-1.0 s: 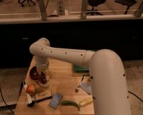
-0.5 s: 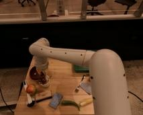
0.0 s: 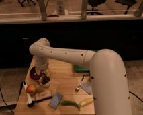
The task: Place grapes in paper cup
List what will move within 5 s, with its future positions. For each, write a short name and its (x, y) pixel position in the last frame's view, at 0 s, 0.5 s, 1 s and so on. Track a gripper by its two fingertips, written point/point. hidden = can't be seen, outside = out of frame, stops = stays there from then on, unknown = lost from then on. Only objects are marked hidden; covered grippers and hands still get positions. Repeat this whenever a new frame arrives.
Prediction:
robot gripper: (39, 75)/(47, 75) (33, 72)/(51, 75) (34, 72)/(52, 75) stops

